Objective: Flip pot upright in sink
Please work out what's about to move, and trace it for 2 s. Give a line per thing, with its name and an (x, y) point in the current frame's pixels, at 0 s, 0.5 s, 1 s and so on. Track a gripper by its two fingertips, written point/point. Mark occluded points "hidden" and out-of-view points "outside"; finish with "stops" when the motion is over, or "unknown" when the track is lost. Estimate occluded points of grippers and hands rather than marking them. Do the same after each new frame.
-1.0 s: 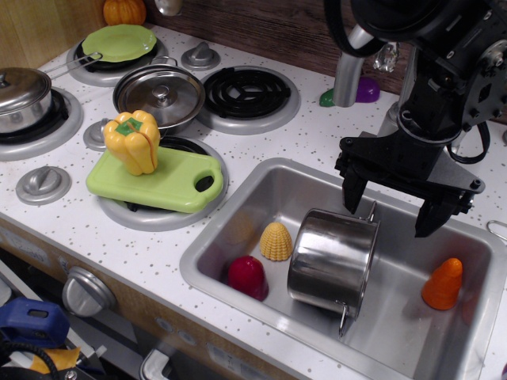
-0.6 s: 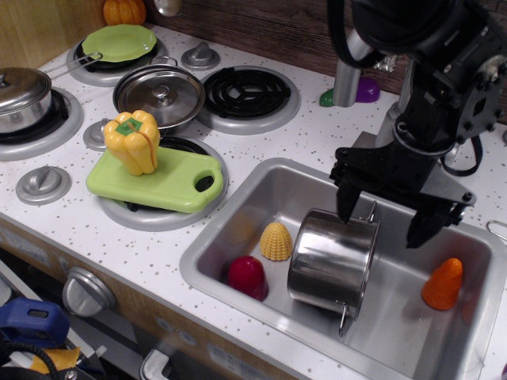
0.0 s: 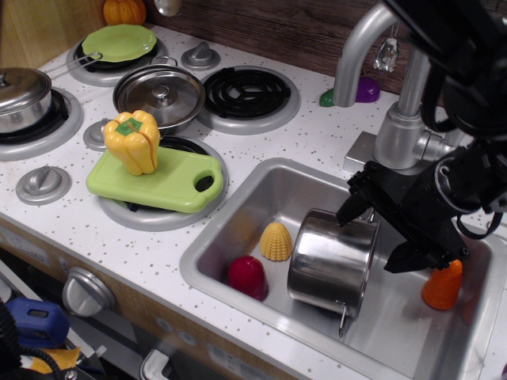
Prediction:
stainless steel pot: (334, 263) (325, 268) (311, 275) (338, 279) (383, 256)
black robot gripper: (339, 226)/(386, 269) (325, 230)/(362, 261) (307, 227)/(330, 243) (317, 231)/(336, 242) (337, 224)/(353, 230)

